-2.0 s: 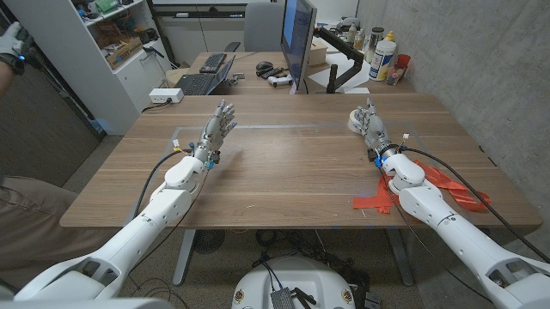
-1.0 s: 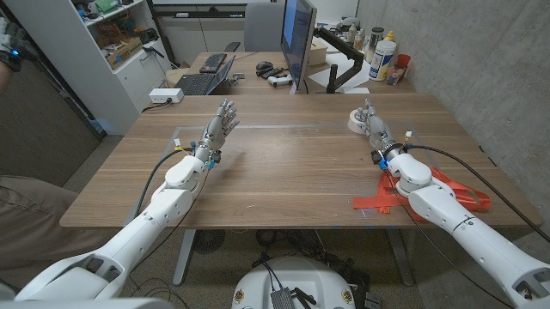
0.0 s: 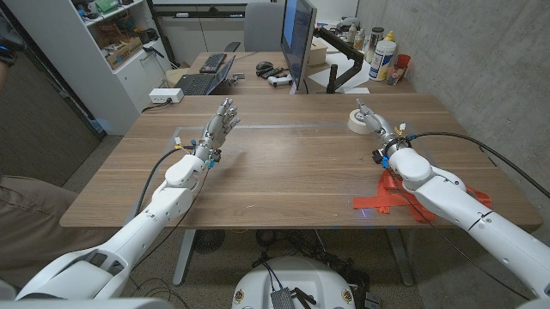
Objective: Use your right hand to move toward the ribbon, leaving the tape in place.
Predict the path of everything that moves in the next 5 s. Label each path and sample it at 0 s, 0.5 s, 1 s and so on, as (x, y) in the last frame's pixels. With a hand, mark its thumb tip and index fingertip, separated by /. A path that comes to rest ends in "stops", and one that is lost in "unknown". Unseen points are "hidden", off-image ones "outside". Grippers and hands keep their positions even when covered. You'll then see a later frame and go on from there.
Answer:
right robot hand: (357, 99)/(359, 110) (352, 99)/(358, 106) (347, 101)/(357, 104) (343, 105)/(355, 104) (338, 109)/(352, 105) (332, 112)/(346, 104) (328, 115)/(341, 106) (326, 118)/(338, 107) (325, 122)/(336, 109) (323, 125)/(334, 111) (323, 131)/(335, 116)

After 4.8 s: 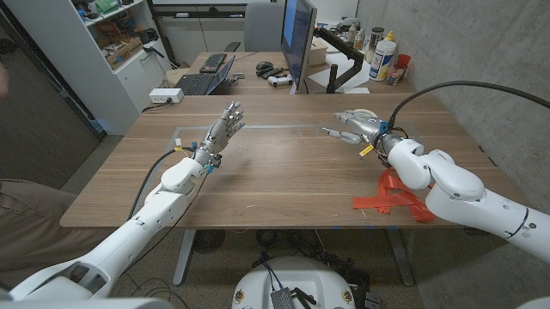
right robot hand: (322, 129)/(334, 114) (324, 135)/(337, 119) (328, 137)/(342, 122) (334, 139)/(348, 124) (340, 142)/(354, 127) (346, 145)/(361, 130) (351, 148)/(367, 134) (355, 152)/(372, 136) (358, 154)/(376, 140) (360, 157)/(382, 143) (362, 159)/(386, 147)

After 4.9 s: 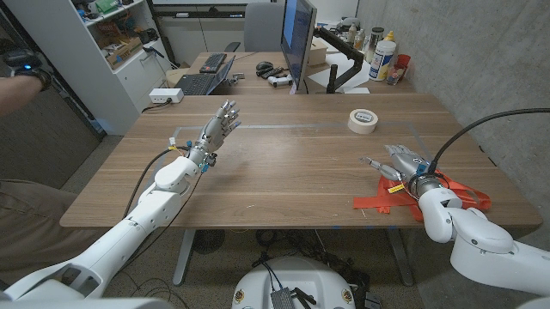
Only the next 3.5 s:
right robot hand: (361, 159)/(385, 146) (368, 161)/(390, 149) (375, 163)/(395, 153) (376, 165)/(397, 155) (378, 167)/(398, 157) (379, 169)/(399, 159) stops
gloved human hand: (0, 77)/(21, 59) (2, 81)/(31, 61) (3, 84)/(41, 64) (6, 85)/(46, 65) (9, 85)/(50, 67) (12, 87)/(55, 68) (15, 88)/(60, 69) (16, 88)/(63, 70)

